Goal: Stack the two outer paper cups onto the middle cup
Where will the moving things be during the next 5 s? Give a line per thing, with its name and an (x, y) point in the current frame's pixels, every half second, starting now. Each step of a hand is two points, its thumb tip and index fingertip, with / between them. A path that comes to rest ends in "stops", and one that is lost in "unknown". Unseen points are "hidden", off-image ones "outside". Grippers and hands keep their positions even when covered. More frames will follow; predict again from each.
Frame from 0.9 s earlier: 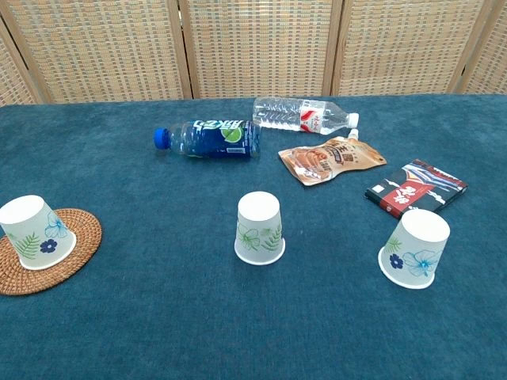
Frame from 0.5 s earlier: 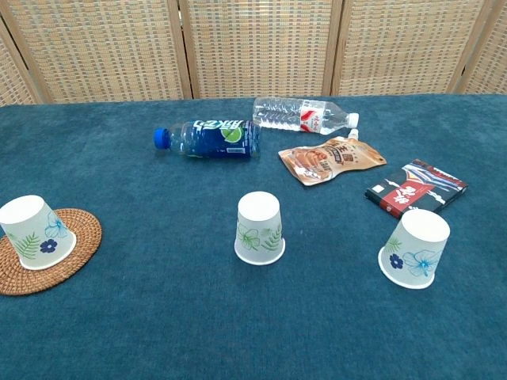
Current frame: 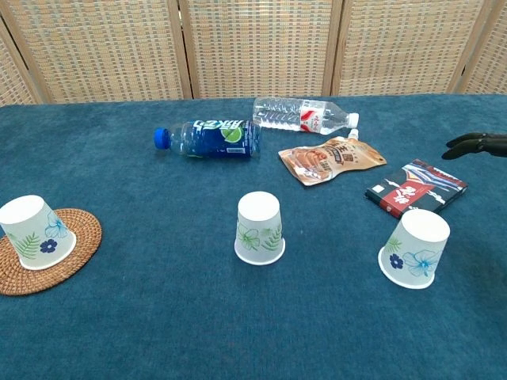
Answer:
white floral paper cup: (414, 249) (414, 249) (399, 237) (354, 190) (291, 170) (269, 185) (257, 206) (257, 222) stops
left robot hand: outside outside outside outside outside outside outside outside (0, 214)/(10, 126) (6, 247)/(58, 177) (30, 238)/(48, 206)
right robot hand: (505, 236)/(442, 157) (459, 260)/(398, 196) (412, 240)/(385, 204) (365, 191)/(340, 155) (295, 171)/(271, 136) (273, 187)/(243, 144) (280, 199)/(219, 110) (349, 177)/(280, 84) (505, 174)/(493, 80) outside outside

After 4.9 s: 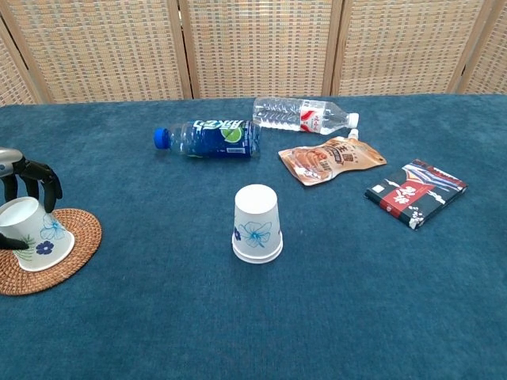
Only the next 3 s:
white floral paper cup: (35, 234) (41, 206) (127, 135) (215, 144) (240, 171) (255, 203) (257, 217)
left robot hand: (29, 246)/(48, 211) (38, 206)/(46, 186) (125, 132)/(134, 115) (221, 141)/(230, 124) (250, 171)/(260, 152) (252, 174)/(300, 112) (127, 172)/(175, 70)

